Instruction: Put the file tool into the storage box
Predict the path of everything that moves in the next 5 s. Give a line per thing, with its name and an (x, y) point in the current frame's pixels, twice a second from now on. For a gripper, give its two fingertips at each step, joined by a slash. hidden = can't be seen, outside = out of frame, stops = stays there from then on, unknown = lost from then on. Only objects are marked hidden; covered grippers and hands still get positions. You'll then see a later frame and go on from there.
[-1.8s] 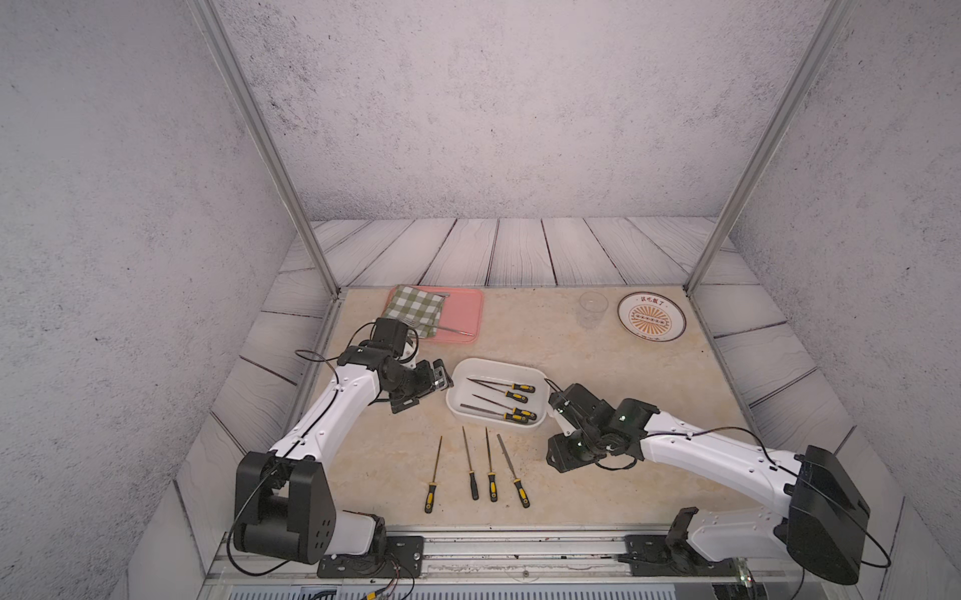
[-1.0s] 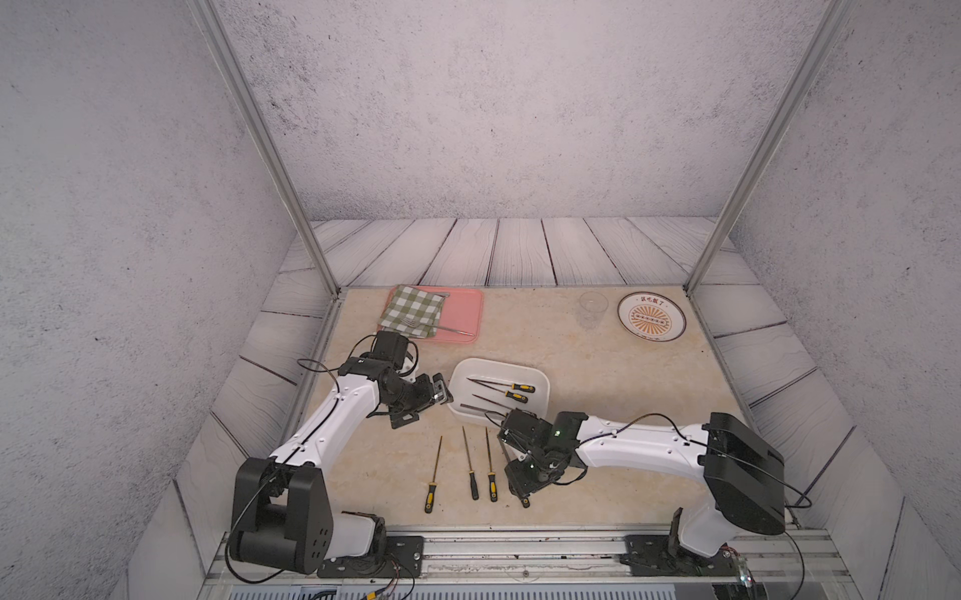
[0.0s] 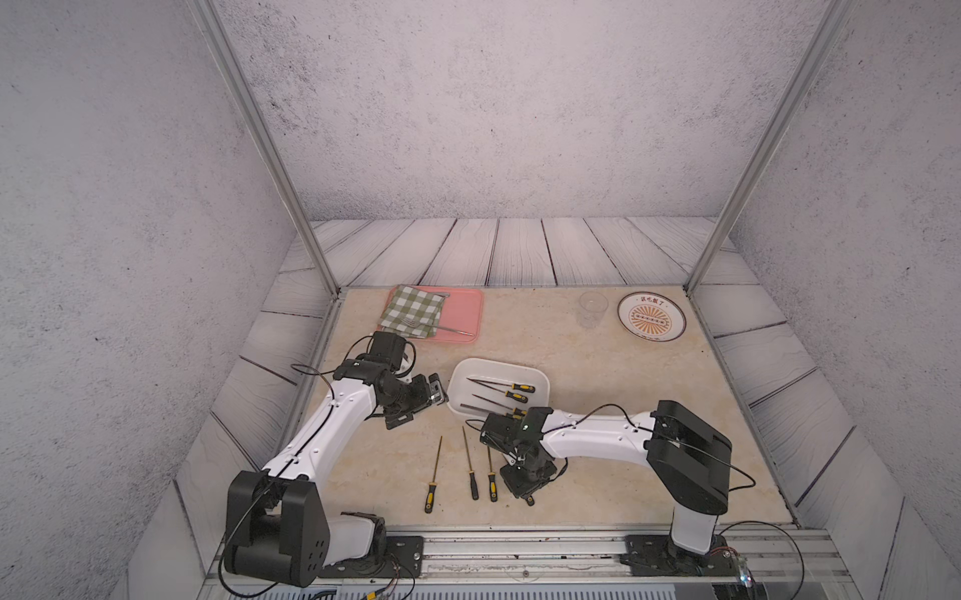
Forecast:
file with black and yellow handle: (517, 474) (529, 466) (533, 496) (533, 496) (533, 496) (533, 495) (525, 473) (508, 407) (499, 389) stops
left gripper: (411, 418)/(446, 399) (408, 412)/(441, 393) (407, 408)/(440, 388) (407, 408)/(440, 390) (407, 410)/(440, 391) (407, 413)/(440, 395) (409, 407)/(441, 388) stops
right gripper: (517, 492)/(527, 492) (541, 489)/(550, 492) (547, 472)/(559, 480) (541, 500)/(556, 508) (538, 512)/(552, 516) (540, 517)/(550, 519) (536, 498)/(544, 502) (526, 429)/(532, 432) (512, 403)/(518, 405) stops

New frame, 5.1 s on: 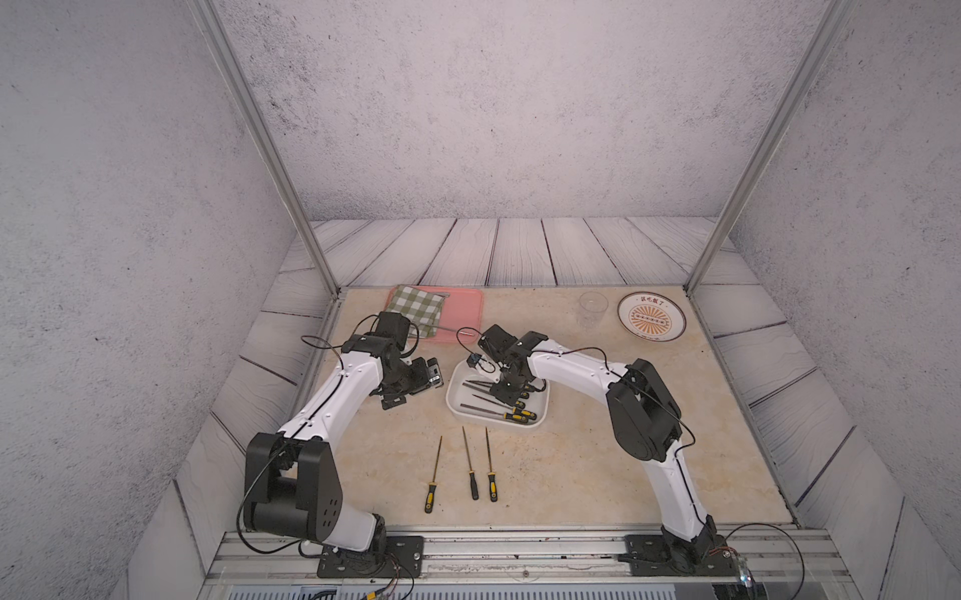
file with black and yellow handle: (491, 468) (491, 468) (491, 468) (491, 468) (490, 468) (488, 467) (492, 460) (499, 439) (500, 400) (498, 385) (497, 390)
left gripper: (405, 400)/(441, 382) (413, 405)/(446, 385) (414, 417)/(447, 398) (415, 418)/(447, 398) (413, 418)/(446, 397) (413, 416)/(446, 397) (412, 412)/(444, 394) (411, 406)/(443, 387) (411, 397)/(444, 379) stops
right gripper: (506, 402)/(518, 397) (509, 390)/(521, 399) (503, 458)/(515, 468) (488, 484)/(502, 490) (487, 486)/(500, 487) (495, 488)/(504, 489) (504, 487)/(512, 488) (517, 467)/(525, 470) (521, 424)/(528, 427) (517, 403)/(524, 405) (511, 406)/(519, 406)

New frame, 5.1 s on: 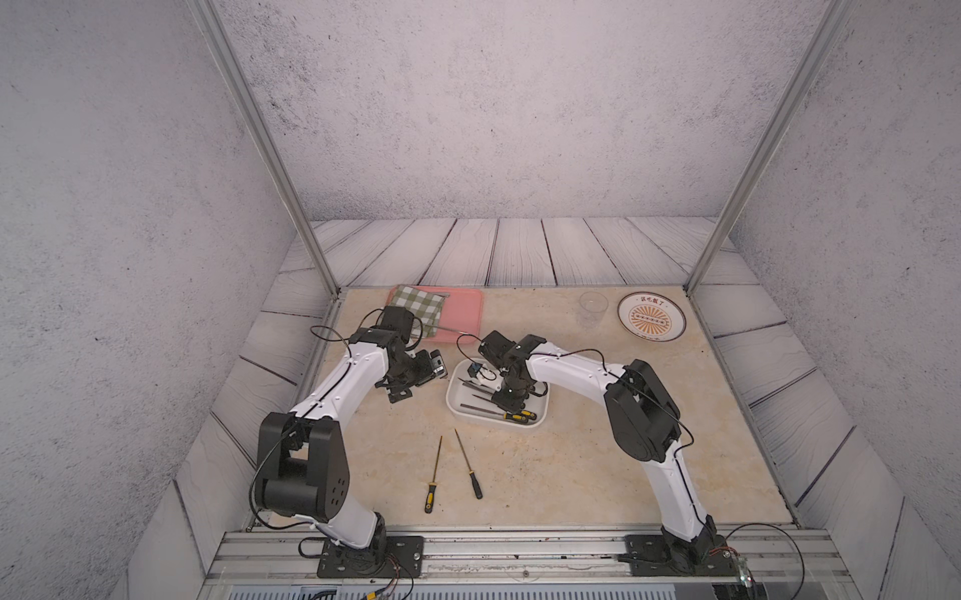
left gripper: (413, 393)/(444, 374) (413, 393)/(446, 375) (413, 393)/(446, 375) (413, 391)/(446, 374) (407, 394)/(440, 375) (402, 396)/(435, 376) (395, 403)/(428, 381) (389, 412)/(422, 388) stops
right gripper: (510, 406)/(518, 406) (510, 405)/(520, 402) (514, 406)/(524, 403) (512, 424)/(524, 424) (512, 415)/(525, 420) (512, 406)/(525, 414) (502, 435)/(514, 445) (479, 473)/(493, 480) (470, 475)/(484, 478) (478, 474)/(489, 474) (484, 468)/(495, 468)

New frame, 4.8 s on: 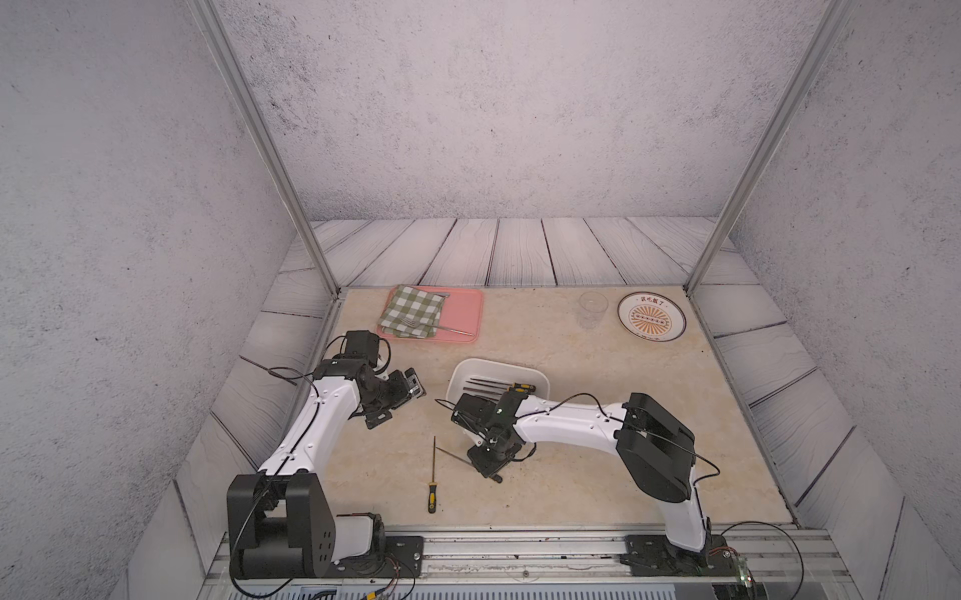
file with black handle: (471, 465) (471, 465) (471, 465) (471, 465) (471, 465) (474, 458) (499, 406) (495, 406) stops
left gripper: (392, 417)/(423, 393) (392, 414)/(425, 390) (394, 411)/(426, 387) (395, 409)/(426, 385) (395, 409)/(426, 385) (391, 405)/(424, 379) (395, 398)/(426, 374) stops
right gripper: (482, 474)/(493, 471) (488, 465)/(501, 466) (499, 482)/(512, 483) (490, 478)/(501, 477) (490, 477)/(499, 477) (496, 473)/(503, 476) (518, 420)/(525, 421) (513, 415)/(520, 416) (511, 414)/(521, 412) (513, 407)/(525, 405) (514, 404)/(525, 402)

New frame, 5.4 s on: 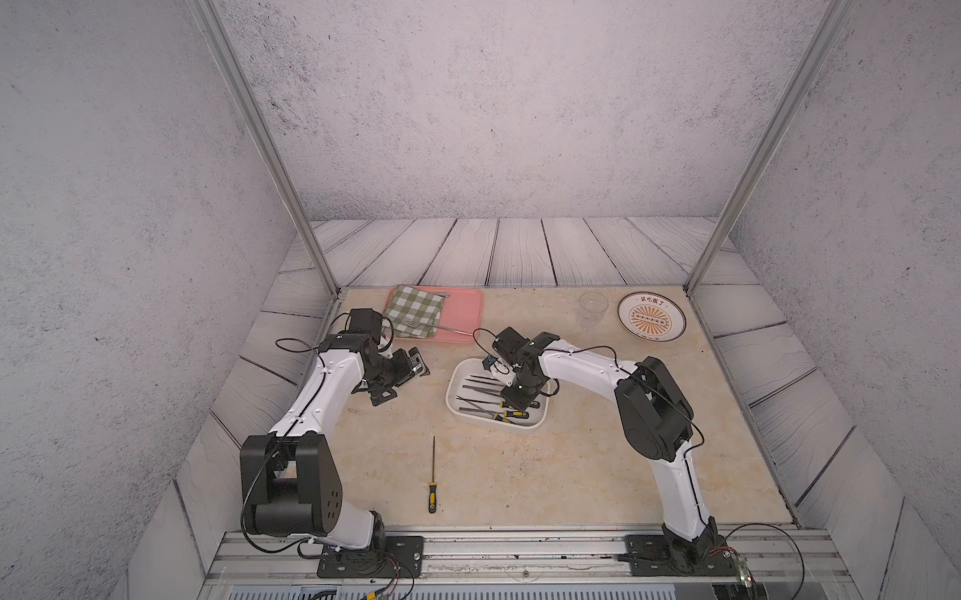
left gripper: (396, 394)/(428, 372) (395, 394)/(428, 372) (395, 397)/(428, 374) (395, 400)/(428, 376) (391, 400)/(424, 376) (388, 399)/(421, 375) (383, 400)/(415, 376) (377, 406)/(408, 381) stops
right gripper: (512, 406)/(522, 403) (512, 408)/(521, 405) (509, 409)/(519, 406) (505, 409)/(517, 406) (497, 414)/(509, 415) (490, 418)/(502, 424) (469, 442)/(481, 452) (438, 479)/(453, 487) (421, 493)/(435, 498) (436, 494)/(447, 497) (450, 493)/(461, 496)

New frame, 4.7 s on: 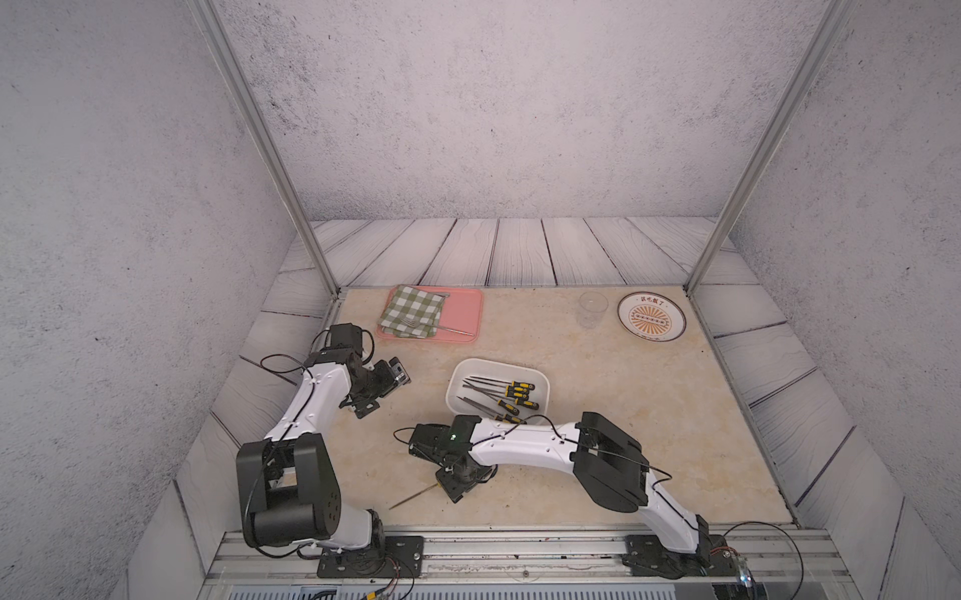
file with black and yellow handle: (429, 487) (429, 491) (429, 492) (429, 492) (428, 490) (424, 484) (431, 470) (458, 436) (510, 395) (501, 401) (497, 402)
left gripper: (378, 406)/(408, 381) (378, 408)/(410, 382) (375, 407)/(408, 383) (372, 409)/(405, 385) (373, 411)/(406, 387) (374, 410)/(407, 386) (373, 401)/(406, 377) (372, 382)/(404, 357) (379, 376)/(409, 351) (388, 374)/(418, 352) (398, 372)/(429, 351)
right gripper: (449, 495)/(458, 498) (451, 491)/(463, 495) (443, 490)/(459, 494) (441, 489)/(458, 492) (448, 478)/(464, 481) (451, 476)/(463, 479) (459, 478)/(469, 480) (489, 460)/(498, 463) (531, 423)/(539, 426) (523, 425)/(530, 428) (515, 421)/(522, 424)

